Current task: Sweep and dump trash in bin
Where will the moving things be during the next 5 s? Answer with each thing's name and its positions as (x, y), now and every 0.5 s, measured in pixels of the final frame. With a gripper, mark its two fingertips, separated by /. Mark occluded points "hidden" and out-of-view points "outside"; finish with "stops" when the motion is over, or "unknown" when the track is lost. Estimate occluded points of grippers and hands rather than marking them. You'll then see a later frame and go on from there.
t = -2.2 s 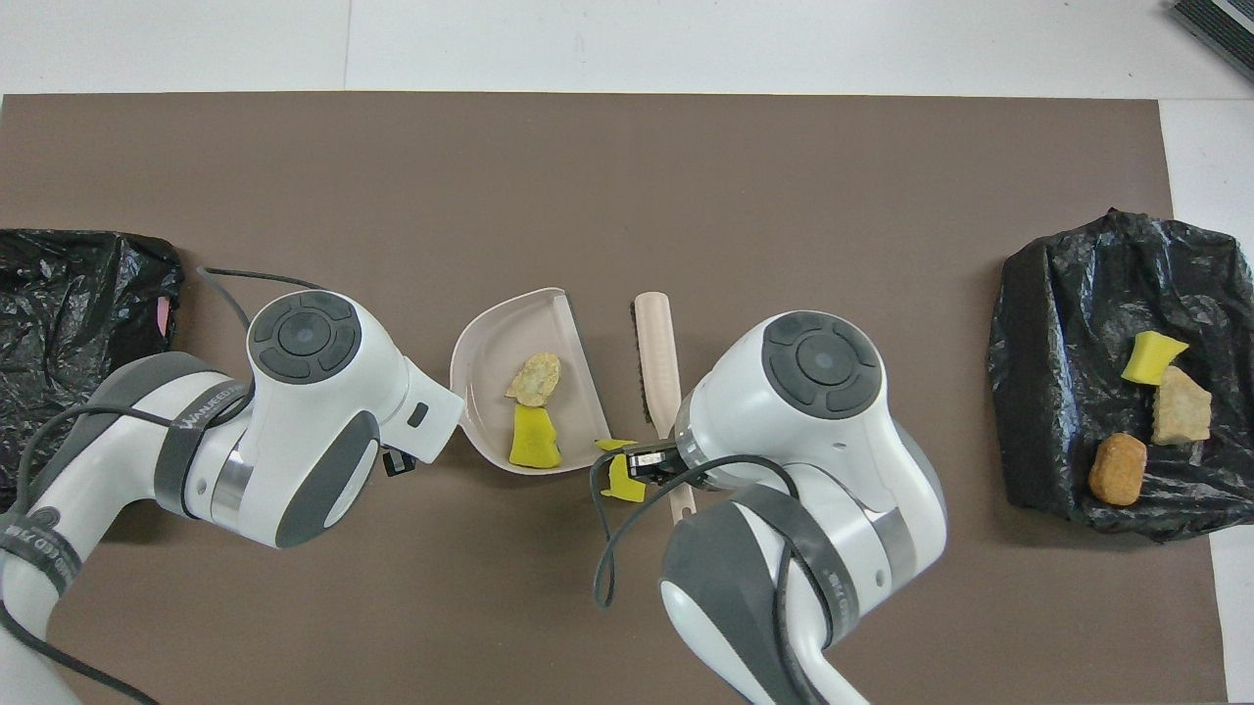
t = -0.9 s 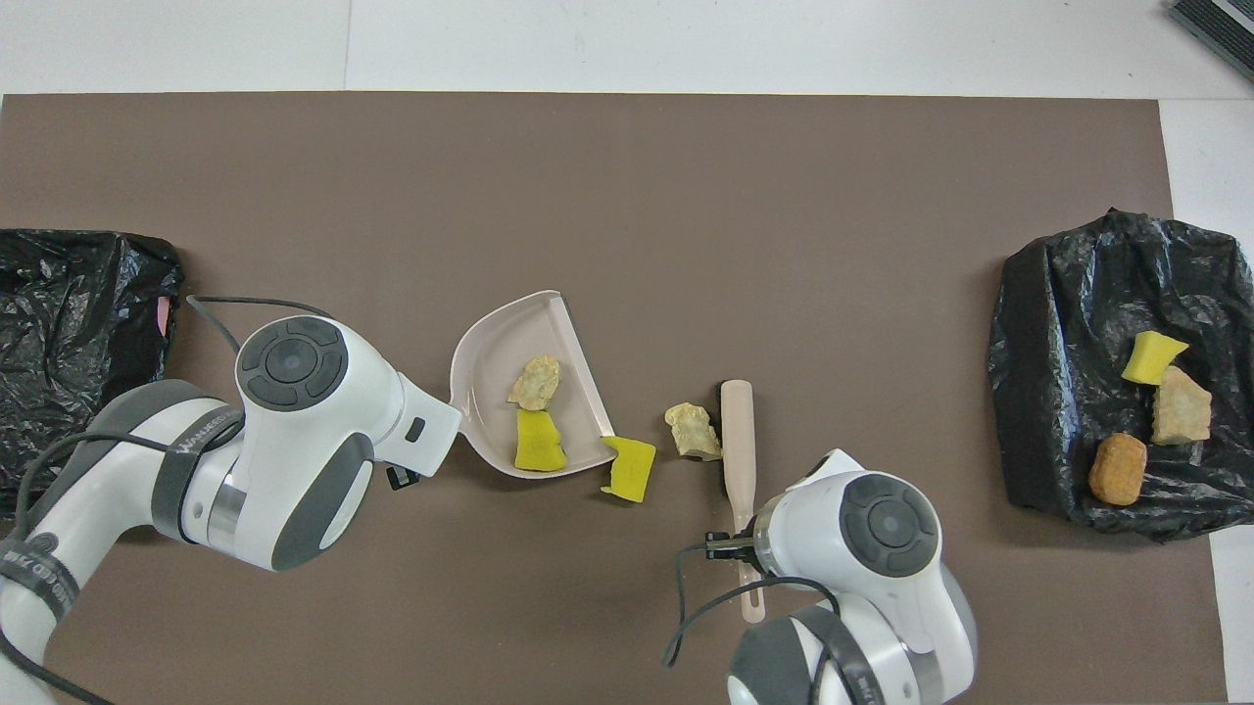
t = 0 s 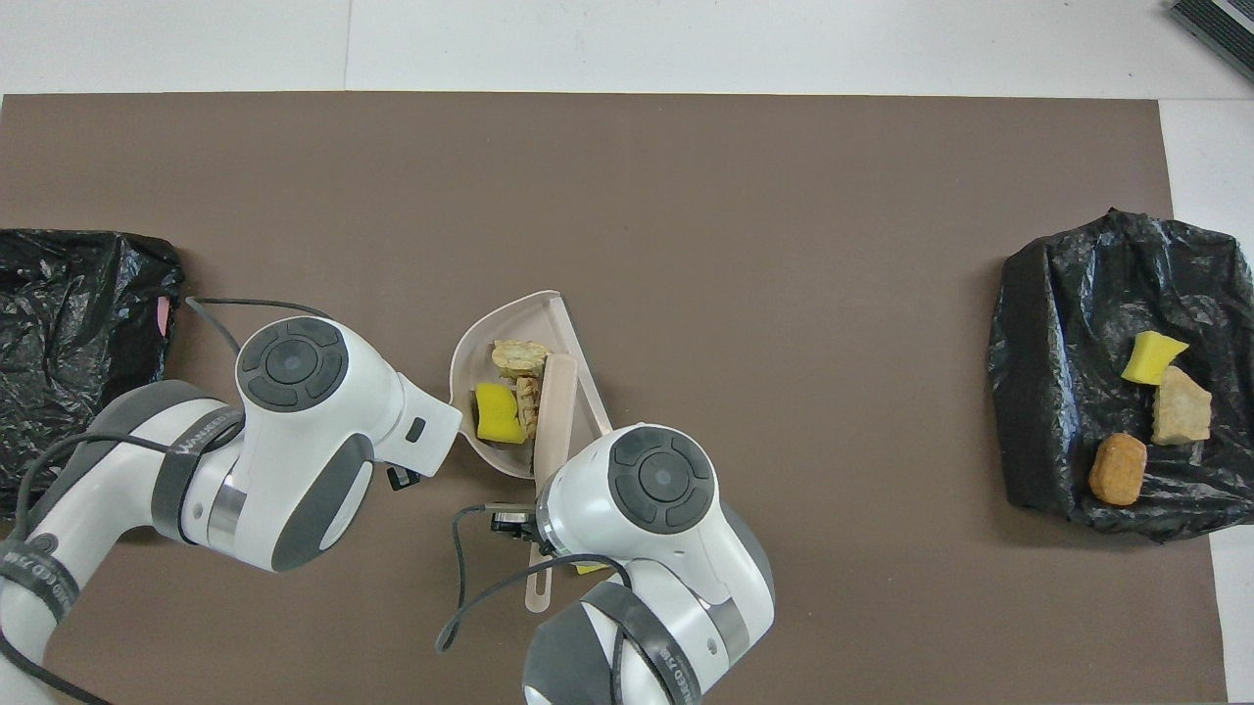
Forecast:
beige dustpan: (515, 388) (503, 377) (475, 353) (382, 341) (272, 344) (339, 402) (436, 422) (504, 430) (518, 451) stops
beige hand brush: (551, 476) (597, 478) (651, 493) (605, 590) (622, 608) (665, 522) (727, 467) (776, 472) (732, 510) (670, 529) (585, 535)
bread piece: (519, 358) (507, 352) (475, 322) (382, 310) (274, 311) (345, 366) (441, 388) (505, 397) (523, 415) (531, 423) (525, 411)
bread piece: (527, 401) (536, 391) (516, 363) (432, 347) (327, 352) (384, 412) (479, 430) (547, 436) (559, 461) (564, 468) (536, 460)
yellow sponge piece: (498, 413) (497, 410) (469, 383) (385, 376) (274, 383) (329, 435) (429, 451) (498, 457) (508, 474) (513, 481) (496, 472)
yellow and green sponge piece: (594, 550) (602, 546) (602, 546) (613, 541) (619, 535) (666, 485) (668, 478) (668, 478) (667, 478) (631, 484) (568, 488)
robot's left gripper: (408, 444)/(399, 421) (407, 442)/(399, 419) (370, 416)/(360, 394) (275, 423)/(260, 401) (134, 435)/(121, 411) (178, 465)/(173, 438) (340, 482)/(331, 458) (400, 492)/(391, 469) (405, 495)/(399, 471) stops
robot's right gripper: (551, 533)/(530, 530) (610, 531)/(588, 528) (657, 553)/(636, 551) (641, 648)/(620, 657) (654, 660)/(637, 673) (701, 560)/(683, 571) (759, 516)/(740, 522) (802, 533)/(783, 537) (736, 572)/(717, 569) (670, 586)/(650, 583) (589, 593)/(569, 592)

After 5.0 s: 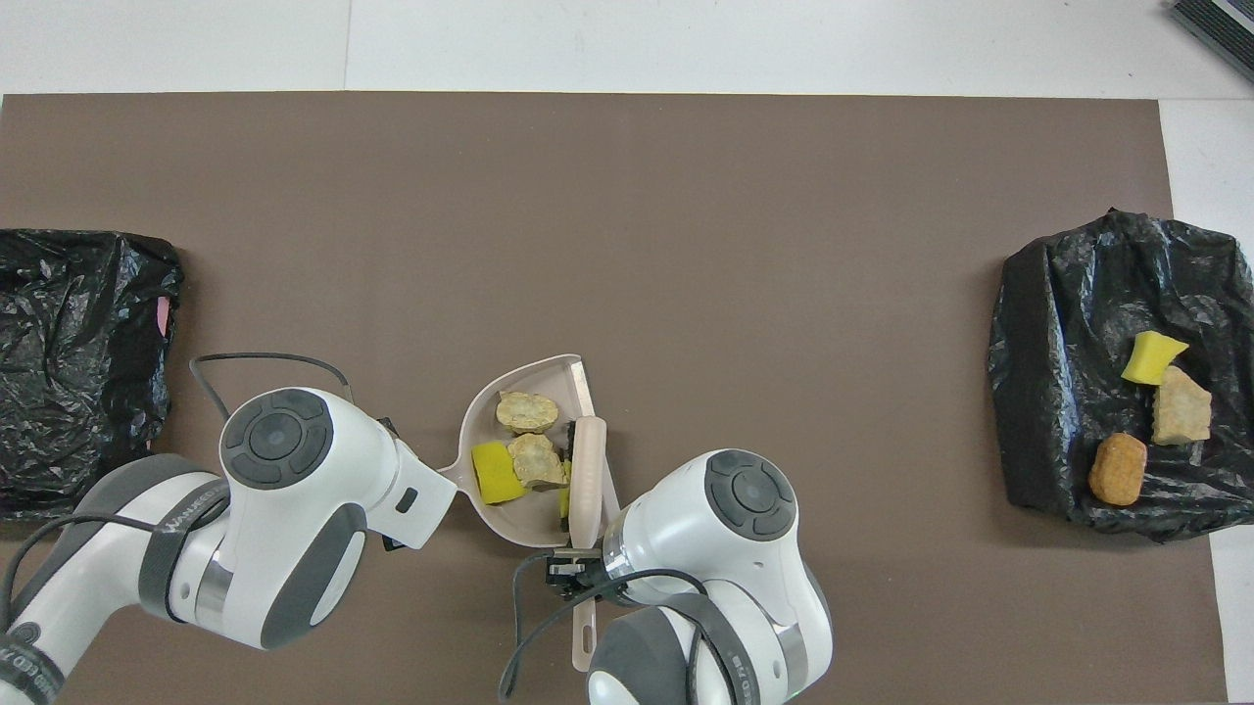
beige dustpan: (525, 456) (519, 451) (513, 437) (499, 424) (428, 364) (311, 319) (177, 314) (60, 328) (3, 362) (3, 414) (2, 443)
beige hand brush: (586, 535) (555, 529) (569, 519) (595, 509) (641, 536) (623, 588) (597, 608) stops
bread piece: (525, 411) (519, 402) (514, 388) (497, 376) (414, 320) (289, 276) (160, 271) hidden hidden hidden hidden
bread piece: (537, 460) (512, 441) (526, 431) (526, 418) (457, 357) (344, 306) (216, 299) (81, 316) (8, 327) hidden hidden
yellow sponge piece: (496, 472) (484, 449) (492, 450) (486, 442) (418, 390) (307, 347) (179, 345) (61, 367) (2, 380) hidden hidden
yellow and green sponge piece: (568, 488) (530, 480) (579, 465) (569, 459) (508, 382) (401, 316) (274, 304) (135, 327) (59, 343) hidden hidden
robot's left gripper: (410, 498)/(405, 474) (409, 497)/(403, 473) (410, 497)/(401, 474) (407, 494)/(394, 474) (358, 459)/(340, 442) (231, 423)/(207, 409) (87, 434)/(62, 421) outside outside outside outside
robot's right gripper: (590, 593)/(570, 592) (556, 588)/(535, 586) (581, 580)/(559, 580) (588, 572)/(566, 573) (671, 582)/(649, 585) (640, 661)/(617, 664) (610, 676)/(587, 677) (638, 653)/(555, 656) (731, 578)/(636, 592) (864, 448)/(767, 476) (976, 388)/(880, 417)

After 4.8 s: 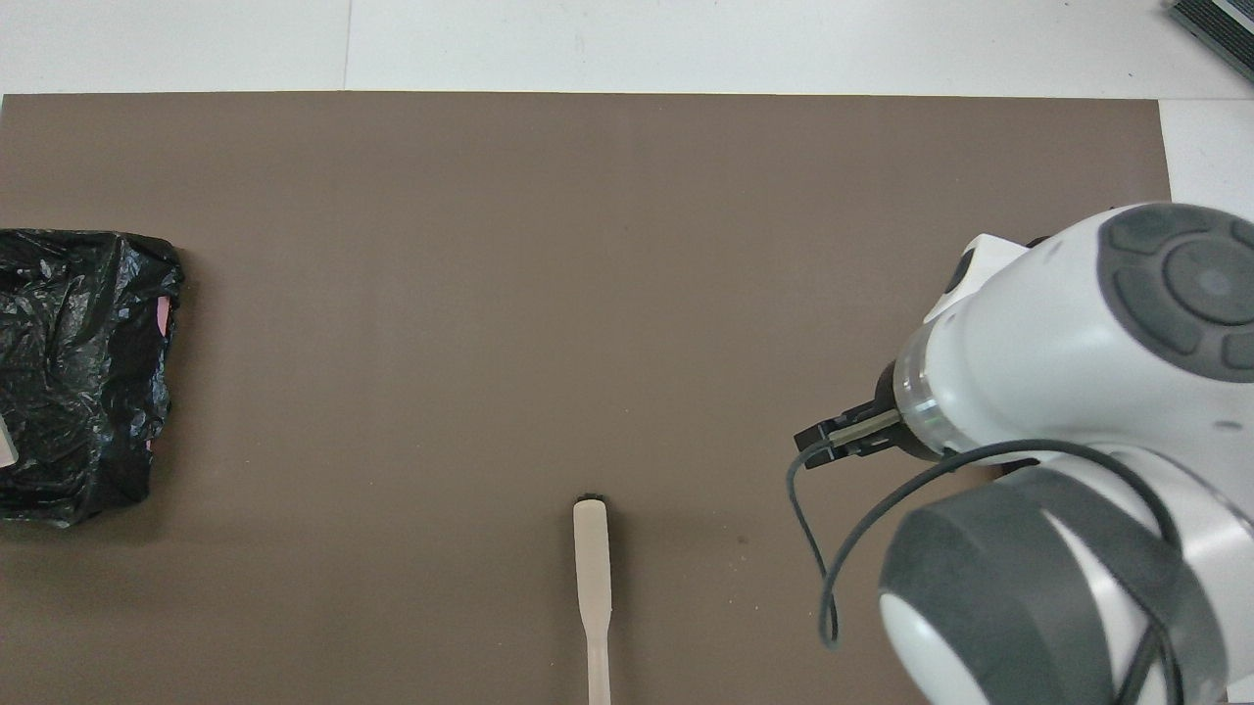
beige dustpan: (2, 443) hidden hidden hidden hidden hidden hidden hidden hidden (14, 274) (77, 273)
robot's right gripper: (928, 407)/(831, 440) (1000, 379)/(903, 404) (1054, 350)/(955, 366) (1114, 345)/(1015, 351) (1176, 362)/(1074, 361) (1212, 371)/(1101, 366) (1220, 346)/(1108, 343) stops

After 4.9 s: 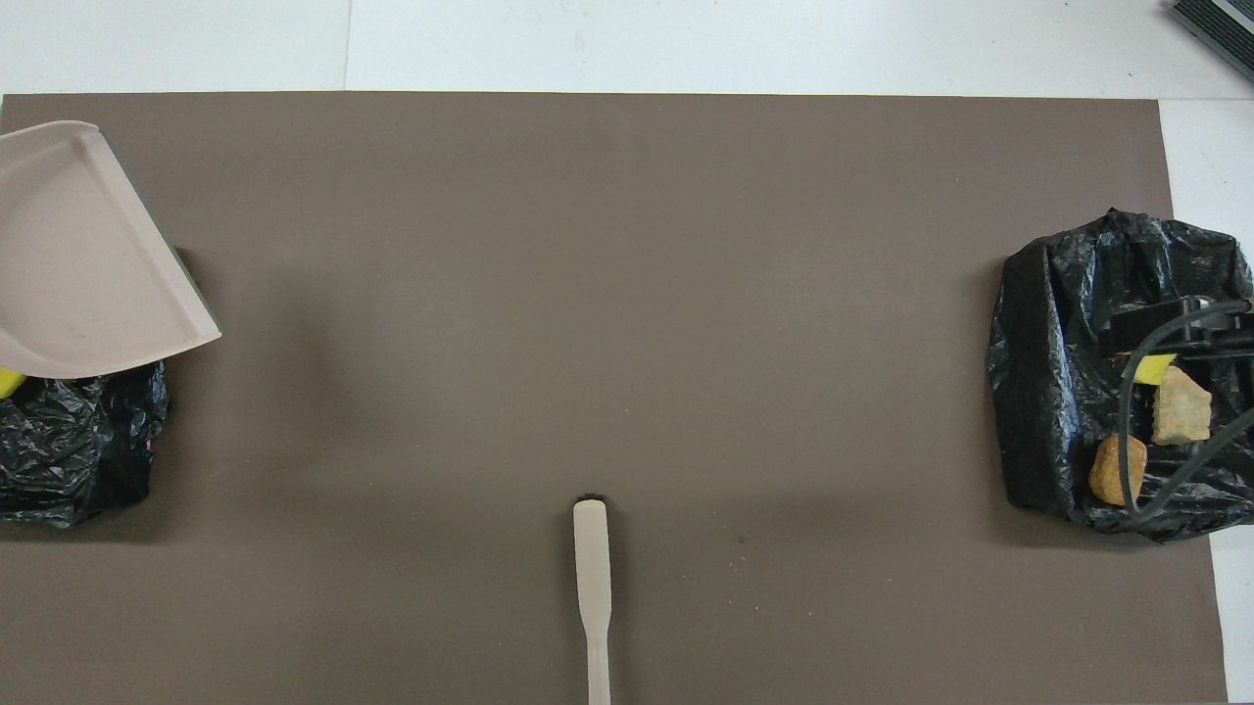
beige dustpan: (55, 274) (194, 265) (368, 239) (520, 272) (566, 283) (575, 294) (579, 304) stops
robot's left gripper: outside (109, 394)/(75, 379) (359, 371)/(328, 367) (535, 373)/(508, 374) (569, 388)/(544, 388) (583, 388)/(558, 389) (587, 402)/(563, 402) (590, 398)/(558, 399) (556, 353)/(482, 365) (399, 325)/(316, 340) (294, 341)/(207, 349)

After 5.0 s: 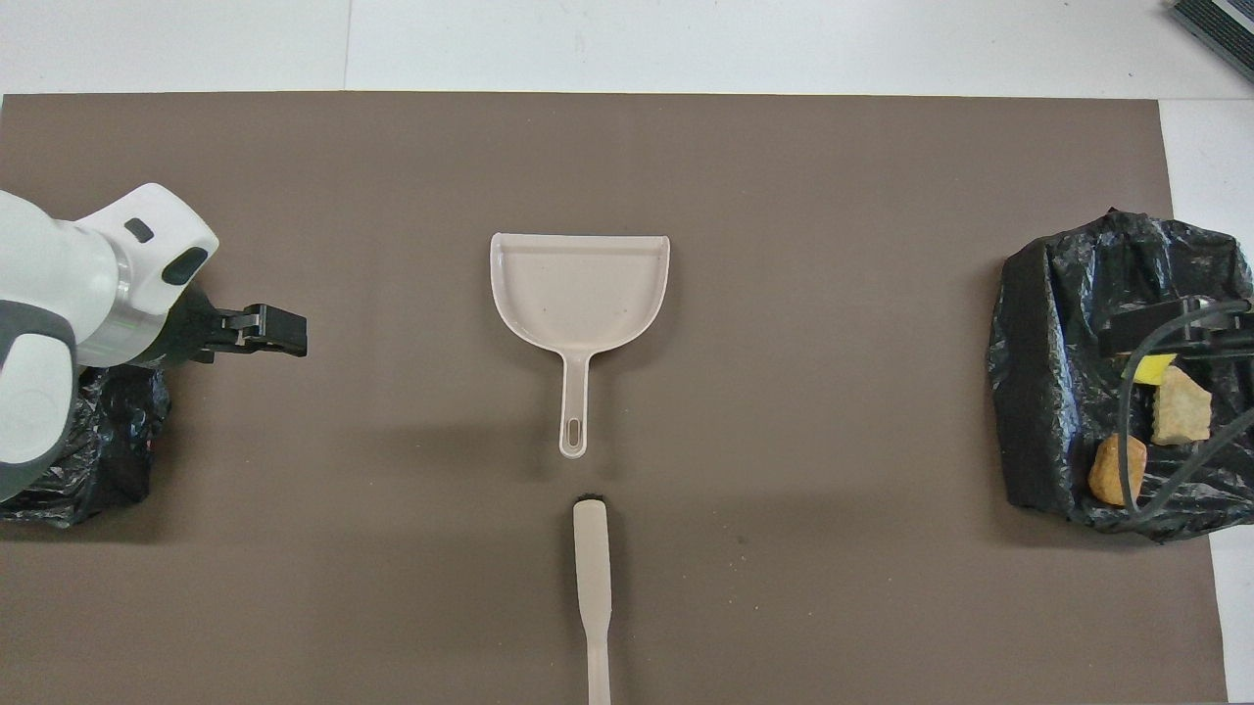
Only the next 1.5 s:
robot's left gripper: (295, 341)/(208, 349) (206, 352)/(108, 352) (135, 361)/(22, 361) (115, 375)/outside

